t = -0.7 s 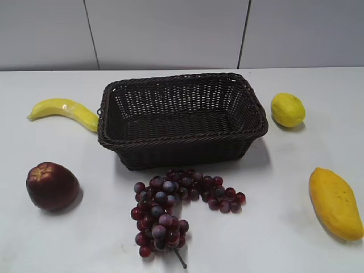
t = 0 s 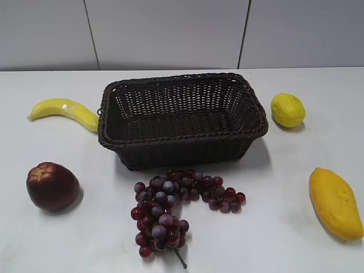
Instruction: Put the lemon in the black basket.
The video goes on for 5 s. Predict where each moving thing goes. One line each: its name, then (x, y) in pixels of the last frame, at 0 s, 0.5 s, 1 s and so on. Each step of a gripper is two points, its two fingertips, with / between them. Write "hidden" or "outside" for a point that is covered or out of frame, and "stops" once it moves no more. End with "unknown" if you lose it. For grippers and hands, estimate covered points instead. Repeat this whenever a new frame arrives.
yellow lemon: (288, 110) (288, 110) (288, 110) (288, 110) (288, 110) (289, 110) (280, 90) (254, 40) (241, 66) (229, 95) (218, 120)
robot's right gripper: outside outside outside (330, 47)/outside (281, 87)/(311, 86) (273, 111)/(300, 109) (277, 103)/(302, 101) (236, 41)/(261, 40) (205, 103)/(228, 95) (199, 111)/(225, 103) (245, 15)/(279, 6)

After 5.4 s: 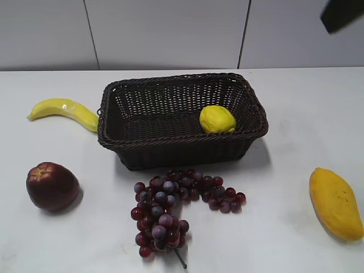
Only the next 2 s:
robot's right gripper: (322, 24)/(361, 15) outside outside stops

